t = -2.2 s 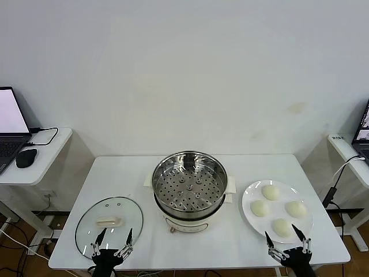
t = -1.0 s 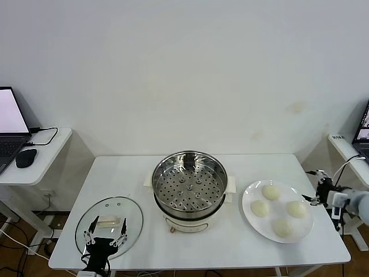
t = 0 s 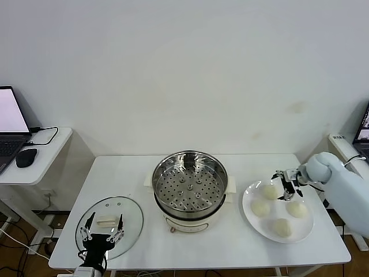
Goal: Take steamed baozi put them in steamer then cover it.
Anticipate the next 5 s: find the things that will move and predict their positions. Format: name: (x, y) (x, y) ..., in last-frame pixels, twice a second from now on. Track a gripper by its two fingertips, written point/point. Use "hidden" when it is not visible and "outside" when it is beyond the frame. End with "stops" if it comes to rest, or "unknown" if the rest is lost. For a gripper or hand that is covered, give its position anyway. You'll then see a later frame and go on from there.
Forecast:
white baozi: (271, 192) (271, 192) (270, 191) (273, 183) (257, 154) (211, 144) (193, 156) (185, 168) stops
robot's left gripper: (94, 212)/(121, 215) (94, 212)/(121, 214) (94, 211)/(121, 213) (94, 209)/(122, 212) (94, 207)/(122, 209) (92, 204)/(120, 207) (93, 206)/(120, 209) (93, 207)/(120, 210) (93, 206)/(121, 209) (93, 203)/(122, 207) (96, 200)/(125, 204)
robot's right gripper: (271, 182)/(276, 200) (271, 185)/(276, 201) (271, 187)/(275, 199) (275, 174)/(279, 187) (243, 135)/(249, 150) (195, 141)/(204, 155) (179, 162)/(192, 170) (181, 165)/(195, 171) (178, 161)/(197, 170) (207, 146)/(225, 162) (259, 161)/(269, 183)

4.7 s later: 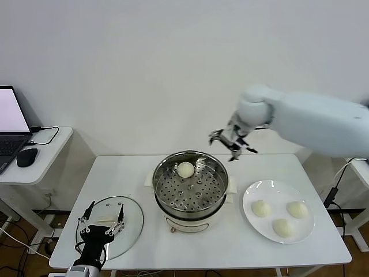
white baozi: (260, 208) (260, 208) (260, 208) (260, 208) (260, 208) (261, 206) (263, 197) (244, 172) (216, 161) (183, 173) (172, 182)
robot's left gripper: (94, 201)/(123, 205) (96, 199)/(124, 204) (94, 200)/(123, 205) (94, 200)/(122, 204) (94, 201)/(122, 204) (95, 201)/(123, 205) (96, 199)/(124, 203) (96, 195)/(124, 199) (91, 193)/(120, 196) stops
robot's right gripper: (231, 148)/(246, 167) (269, 177)/(278, 200) (272, 194)/(280, 216) (263, 196)/(269, 217) (258, 199)/(263, 218) (262, 201)/(265, 214) (267, 187)/(270, 199) (248, 154)/(251, 168) (203, 156)/(206, 171) (177, 170)/(179, 184) (171, 177)/(173, 194)

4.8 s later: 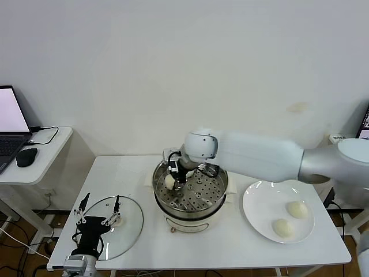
white baozi: (283, 227) (283, 227) (283, 227) (283, 227) (283, 227) (283, 227) (283, 227) (283, 227) (277, 211) (262, 175) (228, 164)
robot's left gripper: (89, 193)/(118, 196) (89, 193)/(118, 196) (92, 192)/(121, 196) (96, 196)/(124, 200) (99, 199)/(127, 204) (98, 200)/(126, 205) (98, 200)/(126, 205) (97, 200)/(125, 204) (96, 198)/(124, 202) (96, 196)/(124, 201) (91, 196)/(120, 199)
robot's right gripper: (171, 177)/(173, 191) (173, 171)/(177, 192) (214, 158)/(221, 180) (267, 179)/(276, 203) (290, 206)/(299, 230) (285, 216)/(293, 239) (283, 220)/(289, 240) (284, 223)/(288, 237) (285, 209)/(288, 221) (266, 163)/(269, 176) (217, 157)/(223, 170)

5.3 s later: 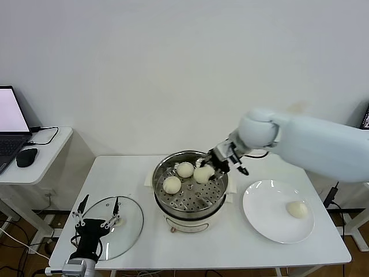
white baozi: (204, 174) (190, 189) (192, 198) (194, 200) stops
robot's left gripper: (88, 195)/(117, 198) (87, 196)/(117, 198) (87, 198)/(116, 200) (88, 197)/(117, 199) (90, 194)/(119, 197) (95, 194)/(124, 198) (97, 196)/(126, 201) (96, 197)/(124, 201) stops
robot's right gripper: (198, 172)/(206, 184) (185, 187)/(197, 195) (187, 197)/(200, 203) (185, 190)/(204, 202) (206, 164)/(222, 183) (262, 166)/(270, 189) (292, 190)/(298, 213) (303, 198)/(307, 220) (303, 200)/(306, 221) (300, 201)/(303, 218) (301, 203)/(303, 217)

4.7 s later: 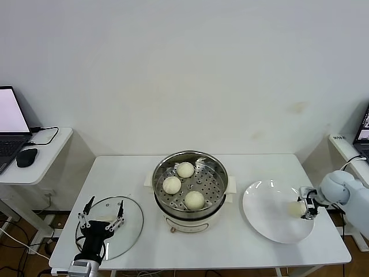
white baozi: (298, 209) (298, 204) (289, 181) (242, 163) (213, 167) (206, 176) (205, 179) stops
robot's left gripper: (94, 197)/(122, 201) (94, 196)/(122, 200) (96, 192)/(124, 197) (93, 191)/(121, 195) (88, 191)/(117, 194) (88, 191)/(117, 194) (89, 191)/(118, 194) (93, 195)/(121, 198) (98, 202)/(126, 206) (89, 205)/(113, 214) (93, 223)/(104, 236)
robot's right gripper: (300, 203)/(303, 218) (302, 200)/(304, 213) (288, 171)/(290, 184) (241, 146)/(242, 160) (213, 161)/(215, 176) (209, 170)/(211, 186) (208, 154)/(210, 176) (216, 140)/(207, 162) (249, 140)/(228, 155) (308, 188)/(282, 192) (323, 213)/(295, 213)

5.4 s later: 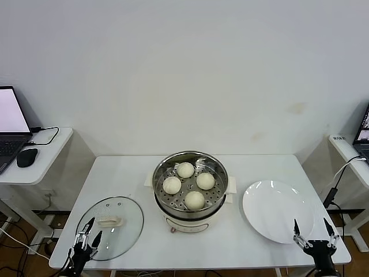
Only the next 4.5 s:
glass lid with cream handle: (110, 228) (110, 228) (110, 228) (110, 226) (107, 224) (93, 211) (109, 189) (144, 179) (174, 178) (187, 181)
robot's left gripper: (95, 219)/(102, 232) (99, 211)/(105, 224) (104, 205)/(109, 218) (108, 202)/(111, 210) (107, 205)/(107, 206) (92, 191)/(93, 192) (102, 166)/(103, 167) (142, 156)/(143, 158) (173, 154)/(174, 156) (188, 156)/(188, 158)
robot's right gripper: (328, 221)/(299, 220) (326, 225)/(298, 224) (321, 226)/(293, 226) (318, 227)/(290, 228) (314, 226)/(287, 228) (307, 226)/(280, 229) (301, 224)/(275, 227) (296, 222)/(270, 225) (293, 223)/(268, 227) (290, 225)/(265, 229)

